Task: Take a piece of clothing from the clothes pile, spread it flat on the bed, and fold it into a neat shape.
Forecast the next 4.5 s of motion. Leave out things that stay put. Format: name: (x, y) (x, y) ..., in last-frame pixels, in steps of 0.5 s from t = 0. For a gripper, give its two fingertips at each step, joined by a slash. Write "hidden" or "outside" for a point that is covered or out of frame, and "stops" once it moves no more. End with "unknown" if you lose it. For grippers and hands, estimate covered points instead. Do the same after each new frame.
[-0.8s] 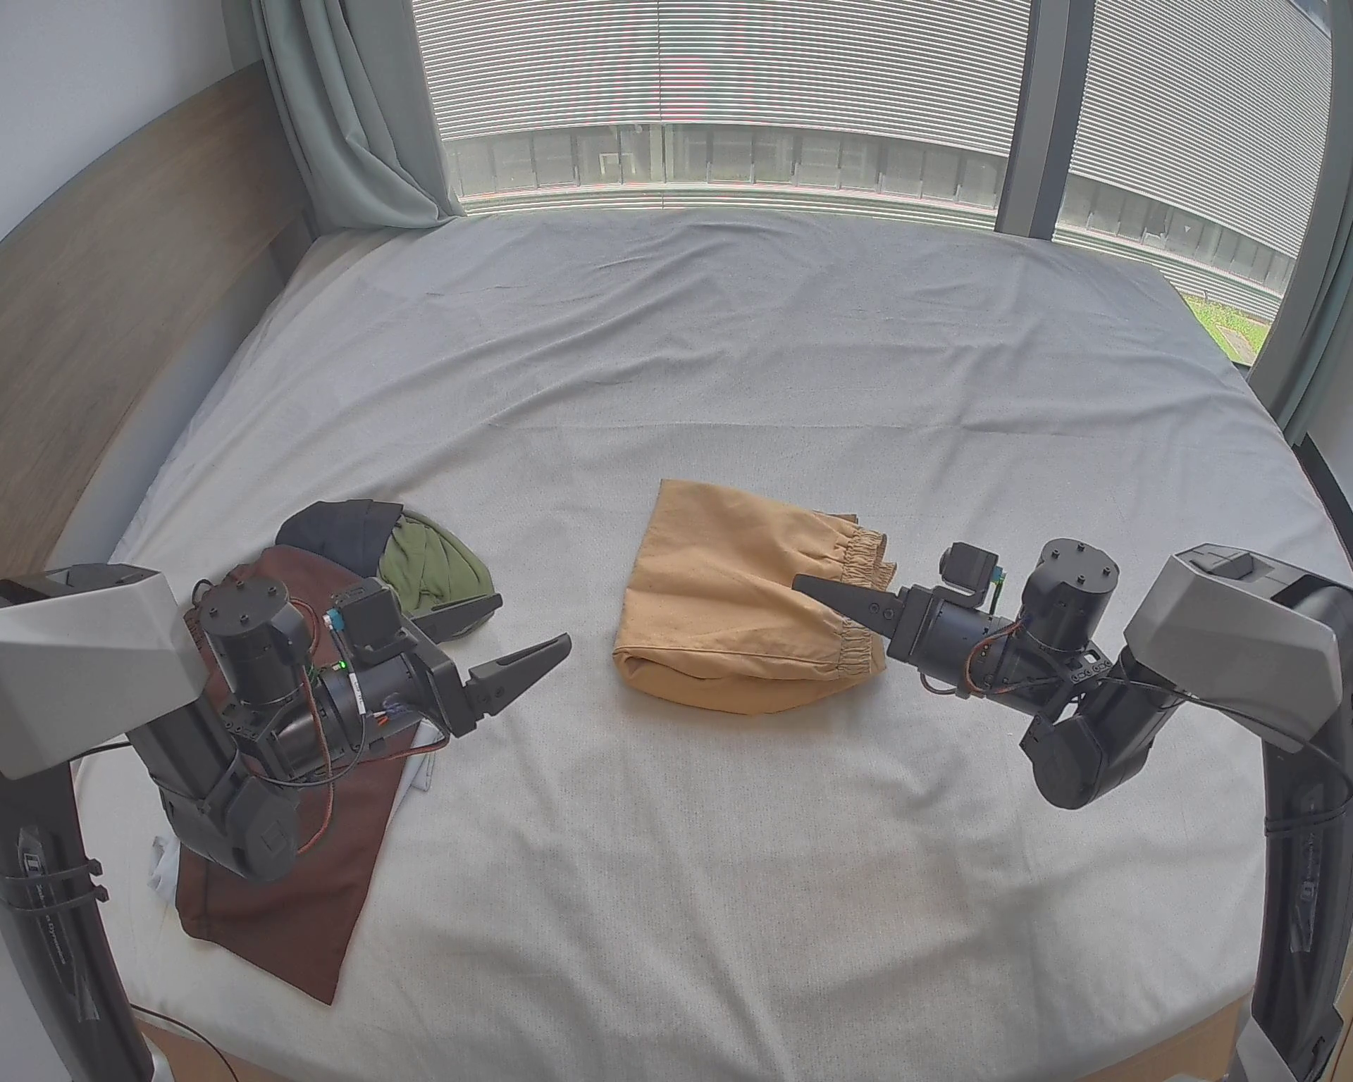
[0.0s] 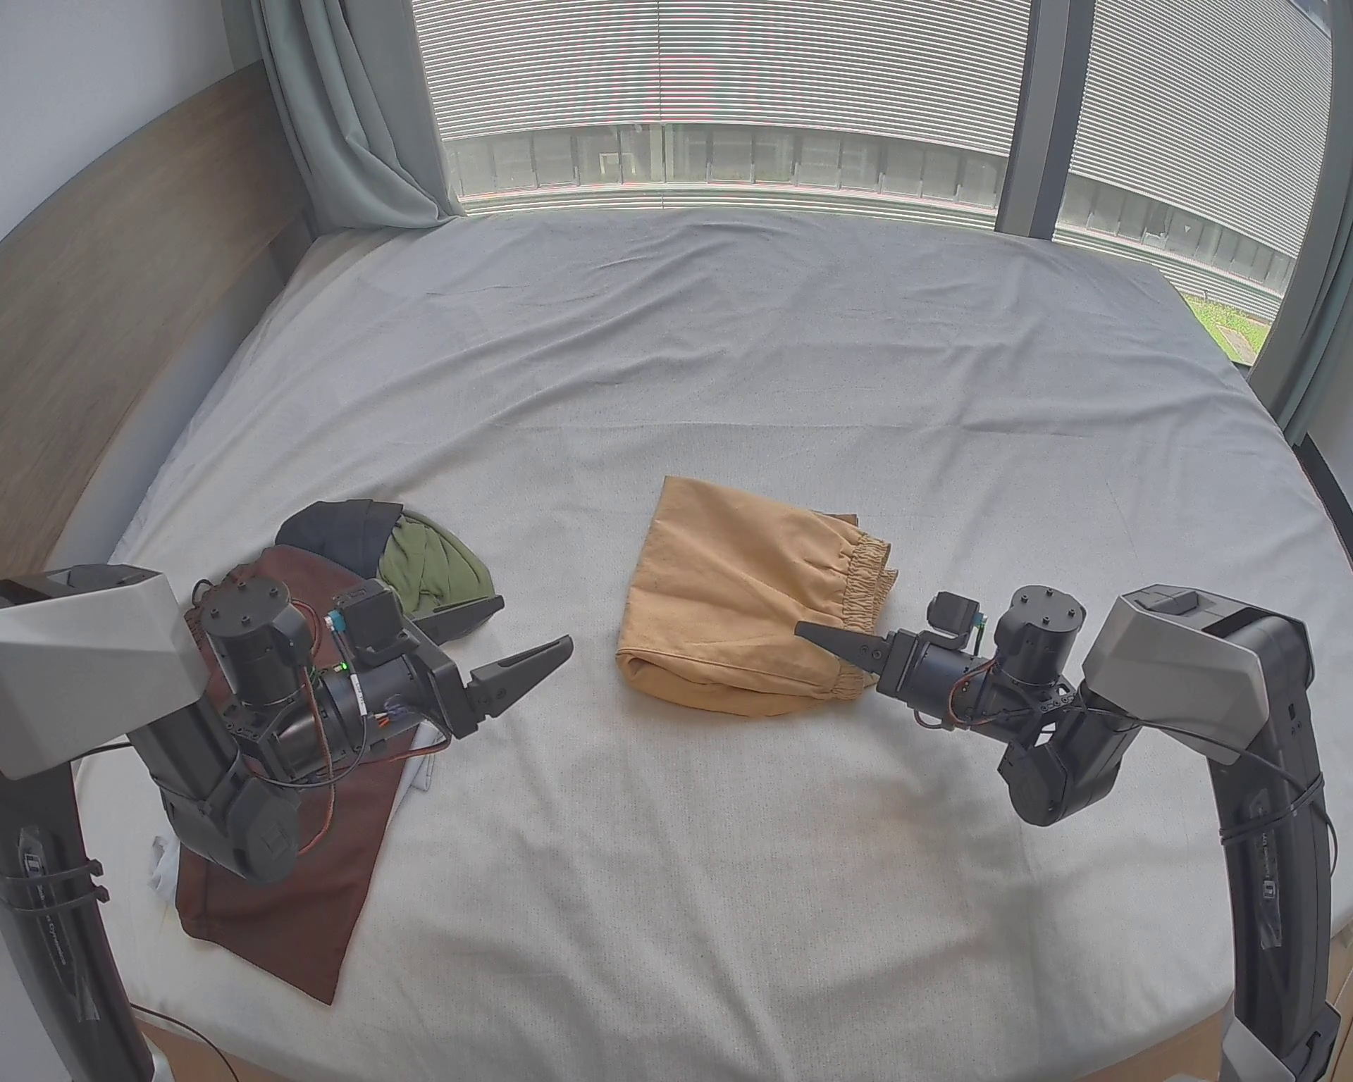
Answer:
robot's left gripper: (502, 605)/(568, 647) (506, 586)/(574, 635) (533, 628)/(613, 725) (509, 636)/(607, 788) (296, 624)/(362, 784) (180, 743)/(235, 902) (111, 844)/(184, 978) (124, 924)/(224, 1032) (43, 893)/(135, 941) (64, 907)/(160, 963)
robot's right gripper: (801, 624)/(829, 637) (855, 557)/(880, 568) (946, 635)/(1002, 580) (1115, 667)/(1166, 578) (1249, 780)/(1286, 679) (1294, 920)/(1337, 807) (1299, 887)/outside (1275, 910)/(1346, 841) (1280, 899)/(1348, 856) (1271, 910)/(1342, 857)

